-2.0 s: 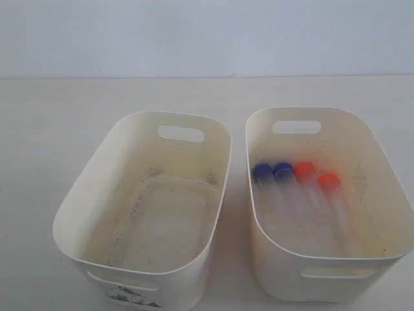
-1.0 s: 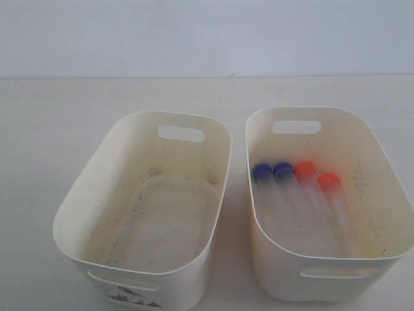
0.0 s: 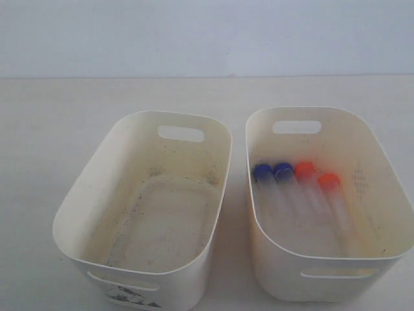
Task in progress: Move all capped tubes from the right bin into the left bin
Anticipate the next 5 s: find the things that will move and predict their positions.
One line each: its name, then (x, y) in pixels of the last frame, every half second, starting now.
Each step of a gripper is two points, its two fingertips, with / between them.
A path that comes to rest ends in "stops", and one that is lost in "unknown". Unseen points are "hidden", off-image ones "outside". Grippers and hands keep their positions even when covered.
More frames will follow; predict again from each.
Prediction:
blue-capped clear tube: (293, 196) (293, 196) (293, 196) (293, 196) (293, 196) (293, 196) (294, 196) (293, 196) (290, 196) (288, 196) (284, 197)
orange-capped clear tube: (314, 192) (314, 192) (314, 192) (314, 192) (314, 192) (315, 192) (316, 192) (315, 192) (311, 192) (310, 192) (304, 193)
blue-capped clear tube: (273, 198) (273, 198) (273, 198) (273, 198) (273, 198) (274, 198) (274, 198) (274, 198) (270, 198) (268, 198) (259, 199)
orange-capped clear tube: (337, 204) (337, 204) (337, 204) (337, 204) (337, 204) (338, 204) (338, 205) (338, 205) (335, 205) (333, 205) (328, 206)
white plastic bin: (324, 204) (324, 204) (324, 204) (324, 204) (324, 204) (326, 204) (327, 204) (327, 204) (321, 204) (319, 204) (312, 205)
robot's right gripper: outside (336, 98)/(336, 98) (361, 62)/(362, 62) (314, 146)/(315, 146) (297, 180)/(309, 179) (279, 174)/(304, 172) (281, 193)/(306, 191) (291, 191)/(316, 188) (282, 204)/(308, 199) (279, 205)/(304, 200) (273, 219)/(298, 215)

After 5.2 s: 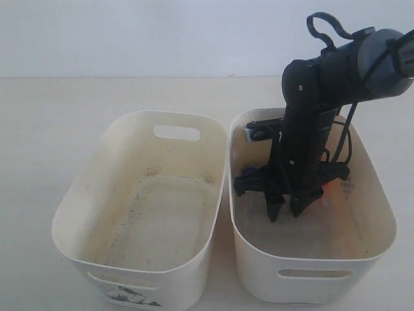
blue-capped clear tube: (282, 197) (286, 161) (224, 91) (135, 142) (132, 245) (122, 248) stops
orange-capped clear tube: (301, 194) (298, 194) (297, 194) (297, 194) (298, 194) (298, 194) (298, 194) (298, 194) (298, 194) (297, 194) (295, 182)
blue-capped clear tube: (256, 200) (248, 202) stops
robot's right gripper: (271, 217)/(295, 213) (278, 183)/(300, 179) (200, 109)/(222, 107) (126, 162)/(156, 150) (149, 157)/(149, 156) (295, 148)/(295, 148) (298, 181)/(299, 181) (299, 183)/(300, 183) (288, 201)/(288, 201) (275, 198)/(290, 195) (275, 207)/(307, 198)

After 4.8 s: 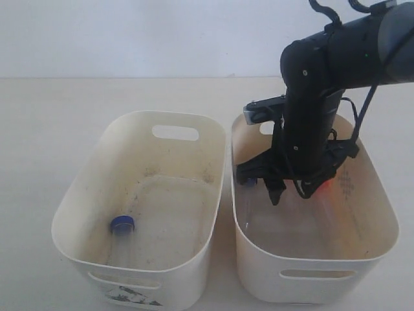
orange-capped clear tube: (297, 194) (293, 164) (290, 133) (191, 92) (144, 217) (156, 221) (148, 226) stops
robot's right gripper: (273, 200)/(306, 192) (279, 214)/(298, 209) (280, 154)/(303, 151) (178, 124)/(200, 120) (154, 155)/(157, 154) (293, 144)/(293, 144) (286, 180)/(286, 180) (282, 200)/(282, 200) (283, 180)/(284, 180) (281, 182)/(281, 182) (266, 198)/(266, 198)

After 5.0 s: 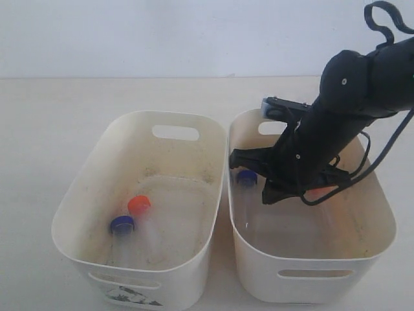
blue-capped clear tube: (122, 248) (122, 248) (121, 248) (119, 249) (113, 250) stops
orange-capped clear tube: (148, 226) (148, 226) (146, 226) (142, 227) (136, 227) stops
blue-capped clear tube: (247, 202) (247, 202) (247, 202) (246, 201) (250, 198) (258, 192) (245, 173) (194, 142) (166, 165) (158, 197) (158, 199)
orange-capped clear tube: (327, 207) (327, 207) (328, 206) (327, 205) (330, 197) (329, 202) (324, 211) stops
white bin with black scuff: (144, 209) (144, 209) (142, 208) (138, 208) (131, 207) stops
white plastic bin: (309, 205) (308, 205) (306, 205) (302, 204) (293, 201) (302, 204) (314, 212) stops
robot's right gripper: (266, 198)/(266, 198) (251, 191)/(278, 196) (238, 186)/(286, 194) (241, 198)/(278, 206) (247, 198)/(269, 203) (250, 201)/(268, 204) (256, 157)/(276, 160) (205, 90)/(227, 96) (140, 133)/(168, 124) (165, 85)/(166, 85) (309, 63)/(309, 63)

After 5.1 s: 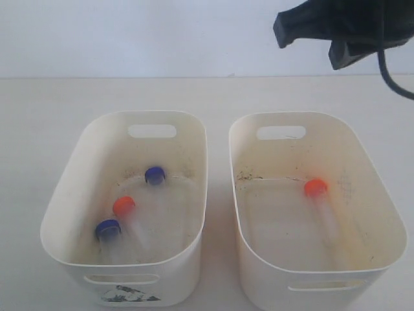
orange-capped clear tube: (324, 211) (324, 211) (324, 211) (324, 211) (324, 211) (323, 211) (321, 211) (321, 208) (320, 205) (318, 168) (235, 112)
white plastic bin: (313, 212) (313, 212) (313, 212) (313, 212) (313, 212) (313, 212) (314, 212) (317, 215) (320, 217) stops
robot's right gripper: (335, 57)/(335, 57) (295, 131)/(295, 131) (323, 181)/(323, 181) (328, 215)/(328, 215) (286, 221)/(330, 199) (285, 234)/(331, 210) (295, 237)/(332, 215) (318, 234)/(343, 216) (324, 231)/(341, 218) (310, 183)/(331, 173) (222, 103)/(246, 97)

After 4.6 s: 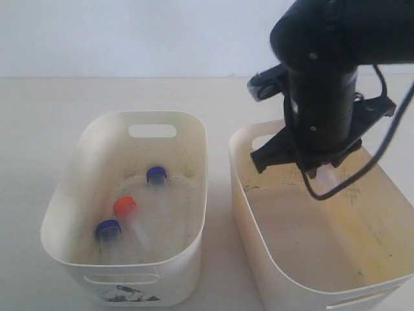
blue-capped clear tube: (160, 199) (160, 199) (157, 199) (153, 199) stops
orange-capped clear tube: (318, 157) (222, 106) (182, 134) (188, 200) stops
robot's right gripper: (310, 173)/(333, 164) (203, 89)/(227, 84) (171, 97)/(173, 96) outside outside outside outside outside outside stops

